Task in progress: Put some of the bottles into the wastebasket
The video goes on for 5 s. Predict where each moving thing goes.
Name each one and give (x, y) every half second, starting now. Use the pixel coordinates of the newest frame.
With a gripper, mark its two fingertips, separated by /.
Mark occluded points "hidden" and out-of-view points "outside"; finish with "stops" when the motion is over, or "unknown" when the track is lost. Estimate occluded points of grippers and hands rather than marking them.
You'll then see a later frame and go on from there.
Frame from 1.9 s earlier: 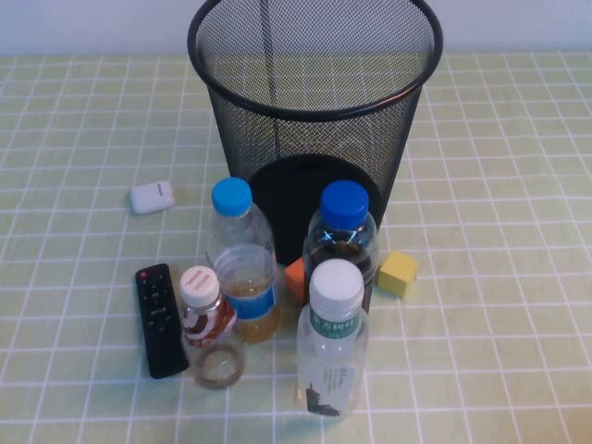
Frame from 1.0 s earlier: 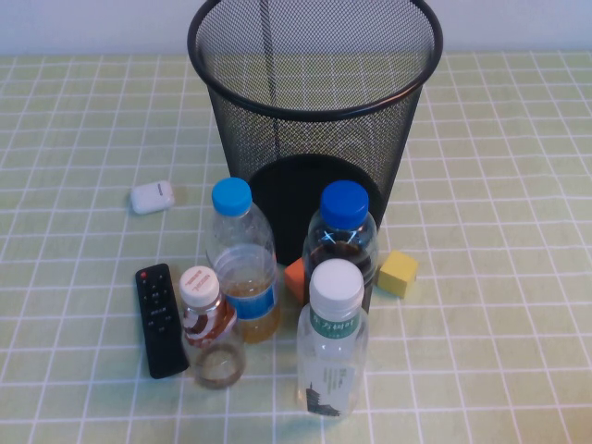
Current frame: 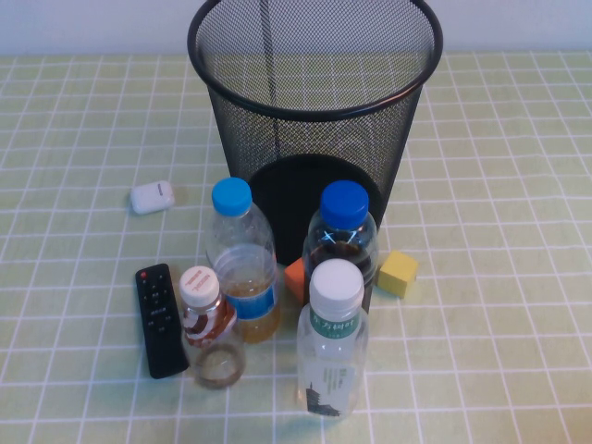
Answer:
robot's left gripper: outside outside outside outside outside outside (60, 278)/(60, 278) (61, 274)/(61, 274) stops
robot's right gripper: outside outside outside outside outside (540, 279)/(541, 278) (368, 253)/(369, 252) (426, 334)/(432, 322) (317, 325)/(363, 265) (321, 290)/(372, 241) (328, 278)/(381, 231)

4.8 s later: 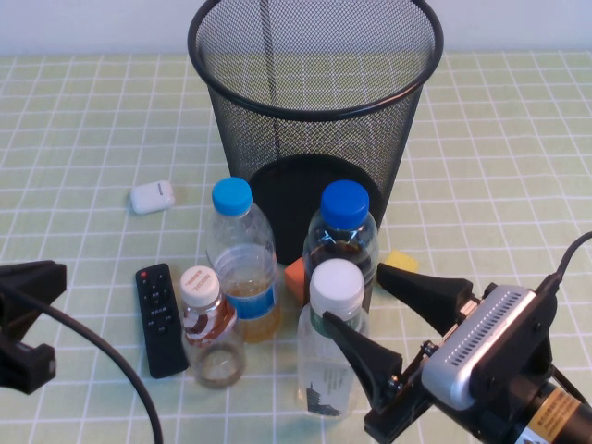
clear bottle with white cap and green label: (333, 339) (333, 339) (334, 338) (336, 324) (343, 217) (356, 58) (353, 38) (340, 82) (327, 126) (346, 141) (329, 150)
robot's left gripper: (62, 272)/(62, 272) (63, 271)/(63, 271) (63, 271)/(63, 271) (65, 272)/(65, 272) (70, 278)/(70, 278) (70, 278)/(70, 278) (70, 278)/(70, 278) (70, 278)/(70, 278) (70, 278)/(70, 278) (74, 275)/(74, 275) (92, 252)/(92, 252)
robot's right gripper: (329, 279)/(381, 233) (297, 270)/(349, 223) (281, 257)/(325, 220) (325, 227)/(326, 226) outside outside outside outside outside outside outside

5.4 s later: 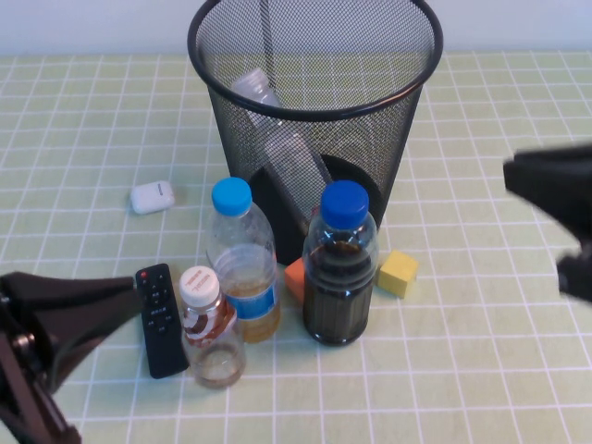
clear bottle with white cap and green label: (292, 158) (312, 163) stops
robot's left gripper: (126, 282)/(128, 284) (139, 240)/(170, 271) (103, 147)/(107, 149) (148, 218)/(148, 219) (165, 340)/(166, 341) (120, 305)/(177, 354) (112, 254)/(172, 303) (168, 265)/(214, 311) (183, 255)/(225, 298) (198, 271)/(235, 313) (203, 275)/(239, 314)
robot's right gripper: (578, 118)/(579, 118) (587, 144)/(589, 143) (584, 147)/(585, 146) (580, 154)/(581, 153) (579, 153)/(580, 153) (580, 154)/(582, 153) (580, 154)/(581, 153) (576, 163)/(577, 162) (577, 163)/(578, 162) (577, 163)/(578, 162) (545, 176)/(546, 175)

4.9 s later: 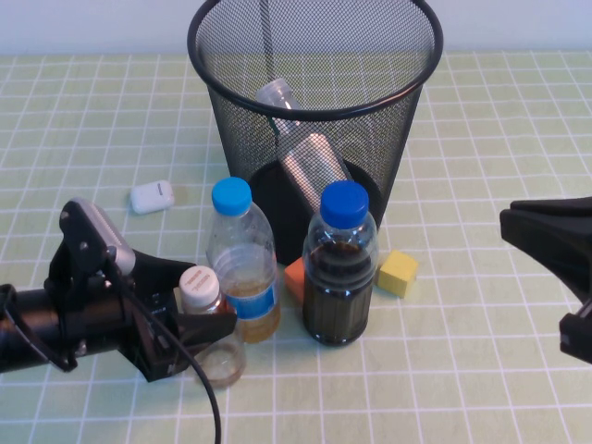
small clear bottle with brown label: (212, 328) (208, 324) (189, 321) (122, 238) (63, 113) hidden (321, 75) (326, 104) (333, 152) (335, 162) (335, 162)
robot's left gripper: (203, 274)/(239, 313) (205, 270)/(235, 301) (211, 284)/(227, 299) (130, 226)/(155, 241) outside outside outside (357, 43)/(388, 64) outside outside outside
robot's right gripper: (555, 171)/(556, 170) (537, 179)/(538, 178) (533, 186)/(534, 185) (536, 179)/(537, 178) (536, 178)/(537, 177) (536, 178)/(537, 177) (536, 179)/(536, 179) (536, 181)/(537, 181) (564, 187)/(565, 186) (580, 186)/(581, 185) (590, 172)/(590, 171)

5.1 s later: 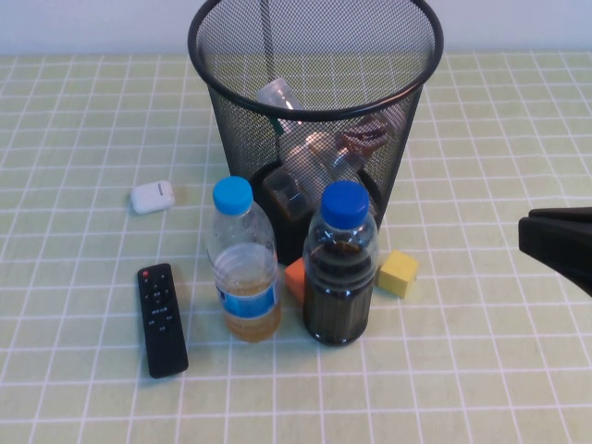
robot's left gripper: outside (17, 353)/(17, 353) (76, 427)/(76, 428) (77, 430)/(77, 431) (77, 430)/(77, 431) (77, 430)/(77, 431) (77, 430)/(77, 431) (77, 430)/(77, 431) (77, 431)/(78, 431) (77, 431)/(78, 431) (73, 420)/(74, 420)
robot's right gripper: (590, 171)/outside outside outside outside outside outside outside outside outside stops

